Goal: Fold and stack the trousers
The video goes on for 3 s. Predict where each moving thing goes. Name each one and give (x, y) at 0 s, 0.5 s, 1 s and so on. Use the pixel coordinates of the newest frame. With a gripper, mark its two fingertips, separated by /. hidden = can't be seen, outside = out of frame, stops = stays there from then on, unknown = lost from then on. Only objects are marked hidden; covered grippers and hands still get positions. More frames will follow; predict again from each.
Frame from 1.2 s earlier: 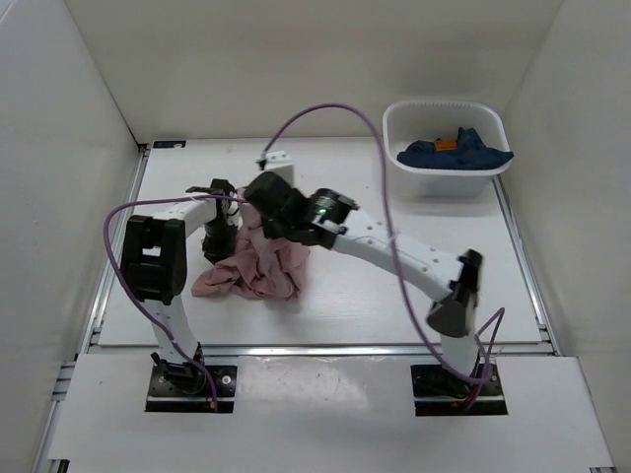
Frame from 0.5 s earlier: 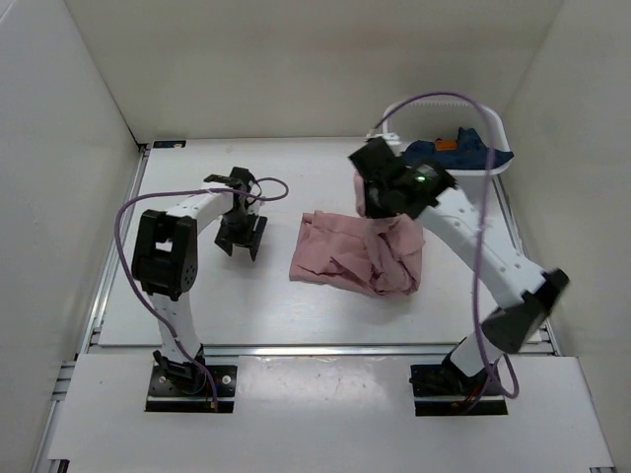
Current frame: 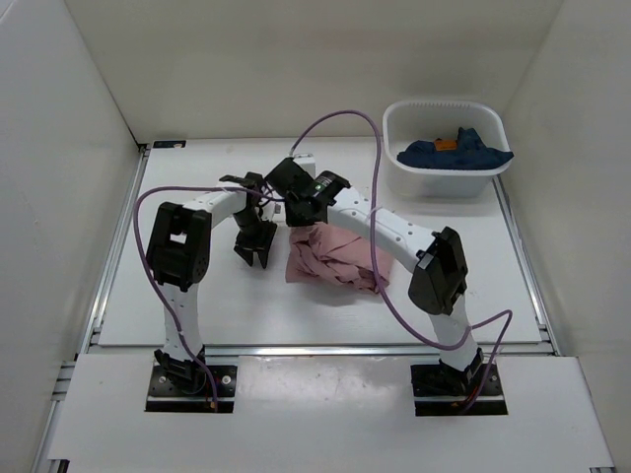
pink trousers: (336, 256) (323, 251) (321, 245) (317, 245) stops
robot's left gripper: (254, 265)/(267, 267) (217, 257)/(236, 255) (258, 200)/(282, 206) (257, 265)/(269, 270) (241, 252)/(265, 261) (135, 242)/(170, 234) (128, 271)/(163, 260)
robot's right gripper: (298, 220)/(299, 220) (263, 240)/(293, 234) (349, 248)/(368, 253) (376, 272)/(377, 273) (379, 253)/(403, 262) (411, 243)/(445, 254) (423, 254)/(458, 267)

